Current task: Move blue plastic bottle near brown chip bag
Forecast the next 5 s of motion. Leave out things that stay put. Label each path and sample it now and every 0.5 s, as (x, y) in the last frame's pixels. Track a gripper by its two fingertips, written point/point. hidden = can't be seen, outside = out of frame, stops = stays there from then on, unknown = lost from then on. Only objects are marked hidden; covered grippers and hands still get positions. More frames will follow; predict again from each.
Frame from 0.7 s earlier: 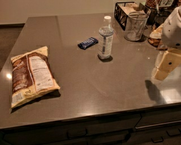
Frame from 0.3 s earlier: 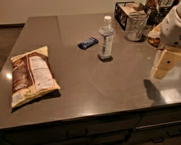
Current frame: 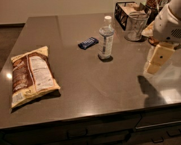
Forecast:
clear plastic bottle with blue label: (106, 39) (106, 39) (106, 39) (106, 39) (106, 39) (105, 39) (105, 40) (104, 39) (101, 35) (94, 31) (83, 30)
robot gripper: (147, 75)/(142, 33) (135, 66)/(138, 29) (124, 57)/(133, 26) (113, 48)/(129, 23) (102, 39)/(125, 20) (99, 38)/(117, 23) (96, 36)/(109, 26) (94, 35)/(103, 28) (91, 31)/(99, 24) (84, 27)/(92, 20) (74, 26)/(82, 20)

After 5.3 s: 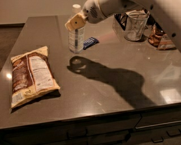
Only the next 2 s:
clear plastic bottle with blue label: (76, 30) (71, 35) (65, 39) (61, 42) (57, 46)
robot gripper: (66, 27)/(74, 20) (61, 31)/(69, 24) (54, 36)/(63, 29) (50, 40)/(59, 33) (47, 45)/(55, 37)

